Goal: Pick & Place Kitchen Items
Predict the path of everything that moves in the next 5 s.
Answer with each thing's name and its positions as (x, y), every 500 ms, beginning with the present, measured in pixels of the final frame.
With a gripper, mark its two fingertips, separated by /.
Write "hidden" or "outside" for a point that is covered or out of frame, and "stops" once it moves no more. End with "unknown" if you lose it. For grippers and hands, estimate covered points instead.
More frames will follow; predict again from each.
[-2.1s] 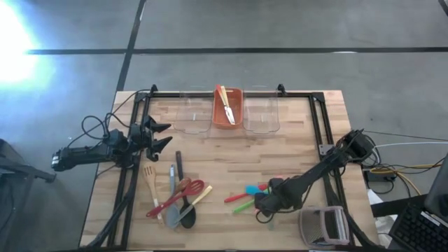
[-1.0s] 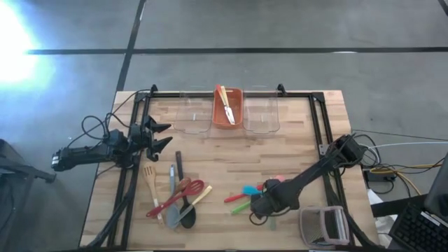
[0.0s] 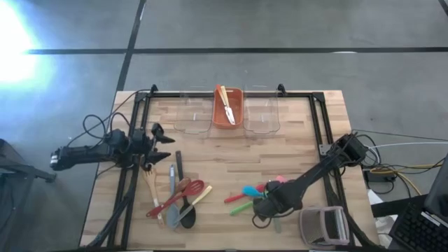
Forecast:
green-handled knife: (272, 211) (272, 209) (272, 209) (271, 205) (270, 201) (268, 200) (266, 198) (264, 196) (262, 195) stops
blue silicone spatula: (263, 197) (263, 196) (263, 195) (262, 194) (260, 193) (257, 192) (254, 190) (251, 188) (249, 188) (248, 189) (248, 192)
green silicone spoon: (251, 202) (251, 202) (251, 202) (249, 202) (248, 201) (247, 201) (244, 201) stops
robot's left gripper: (176, 142)/(172, 154) (185, 150)/(180, 160) (198, 159)/(193, 169) (218, 164)/(214, 175) (240, 175)/(236, 184) (245, 174)/(243, 181) (246, 169)/(247, 176) (249, 168)/(251, 175) (256, 170)/(259, 176) (260, 173)/(262, 178) (260, 178)/(260, 178)
robot's right gripper: (274, 209)/(275, 209) (274, 208)/(275, 208) (275, 208)/(276, 207) (273, 207)/(274, 207) (270, 204)/(270, 203) (266, 203)/(267, 203) (264, 201)/(265, 200) (261, 197)/(262, 197) (259, 196)/(260, 196) stops

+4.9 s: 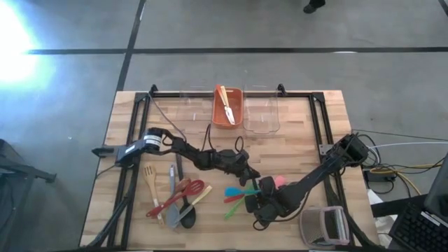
blue silicone spatula: (248, 192) (247, 192) (247, 193) (247, 195) (247, 197) (245, 199) (244, 199) stops
robot's right gripper: (258, 196)/(258, 196) (257, 196)/(258, 196) (261, 194)/(261, 194) (269, 187)/(270, 187) (270, 206)/(270, 206) (264, 202)/(264, 201) (264, 206)/(265, 206) (263, 204)/(264, 203) (258, 201)/(268, 198) (259, 197)/(268, 195) (261, 200)/(263, 199)

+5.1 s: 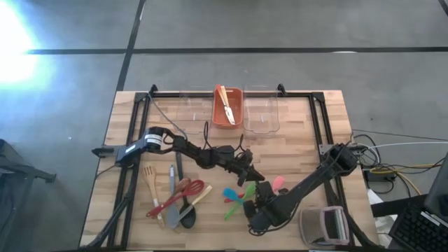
green-handled knife: (260, 193) (261, 193) (259, 180) (256, 168) (253, 155) (239, 126) (230, 104) (226, 96) (224, 98) (225, 103) (225, 106)
robot's left gripper: (264, 179)/(264, 179) (263, 180)/(261, 185) (258, 174)/(253, 180) (238, 159)/(233, 168) (205, 144)/(201, 157) (189, 139)/(187, 153) (189, 137)/(189, 150) (190, 141)/(190, 154) (188, 138)/(188, 152) stops
robot's right gripper: (261, 200)/(263, 199) (262, 199)/(263, 199) (271, 195)/(272, 195) (270, 184)/(271, 183) (250, 159)/(251, 158) (235, 128)/(236, 128) (225, 108)/(226, 108) (221, 95)/(222, 95) (219, 99)/(220, 99) (226, 106)/(226, 105) (227, 107)/(228, 107)

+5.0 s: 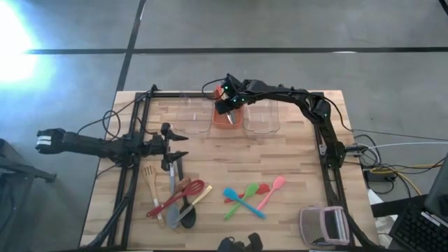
robot's left gripper: (187, 138)/(187, 151) (187, 137)/(187, 151) (187, 137)/(187, 151) (187, 138)/(187, 151) (191, 142)/(189, 155) (191, 148)/(190, 160) (196, 177)/(199, 189) (196, 188)/(202, 198) (196, 203)/(202, 212) stops
robot's right gripper: (227, 107)/(228, 107) (227, 107)/(230, 106) (225, 103)/(229, 102) (230, 104)/(233, 102) (247, 120)/(247, 120) (259, 129)/(259, 129) (271, 130)/(272, 130) stops

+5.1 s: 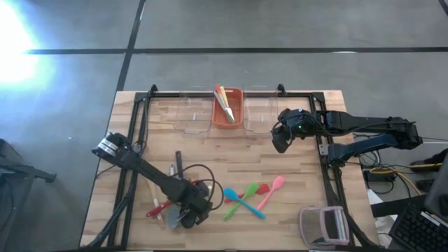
knife with cream handle: (193, 204) (193, 204) (193, 204) (193, 203) (194, 202) (196, 199) (200, 196) (215, 171) (228, 130) (228, 99) (227, 94)
robot's left gripper: (194, 203)/(199, 212) (194, 200)/(200, 209) (196, 200)/(197, 202) (198, 199)/(199, 201) (199, 200)/(200, 202) (200, 198)/(201, 199) (205, 195)/(206, 197) (219, 171)/(220, 173) (231, 124)/(232, 125) (229, 94)/(231, 95) (228, 90)/(229, 90)
robot's right gripper: (271, 132)/(271, 132) (271, 132)/(271, 132) (271, 132)/(271, 132) (271, 132)/(271, 132) (265, 139)/(265, 139) (250, 167)/(250, 166) (241, 168)/(241, 168) (256, 151)/(256, 150) (273, 137)/(274, 136) (276, 135)/(276, 134) (276, 134)/(276, 134)

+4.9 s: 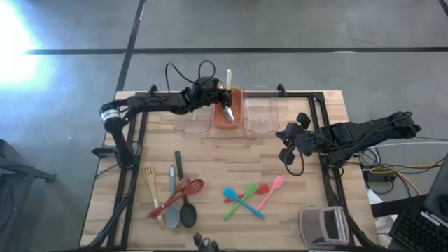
knife with cream handle: (227, 94) (227, 97) (227, 100) (231, 106) (232, 107) stops
robot's left gripper: (229, 89)/(230, 90) (228, 93)/(229, 93) (227, 97)/(229, 97) (228, 98)/(233, 99) (212, 95)/(217, 100) (175, 103)/(176, 104) (169, 111)/(169, 111) (180, 116)/(180, 116) (181, 113)/(181, 113) (165, 110)/(165, 110) (170, 127)/(170, 127)

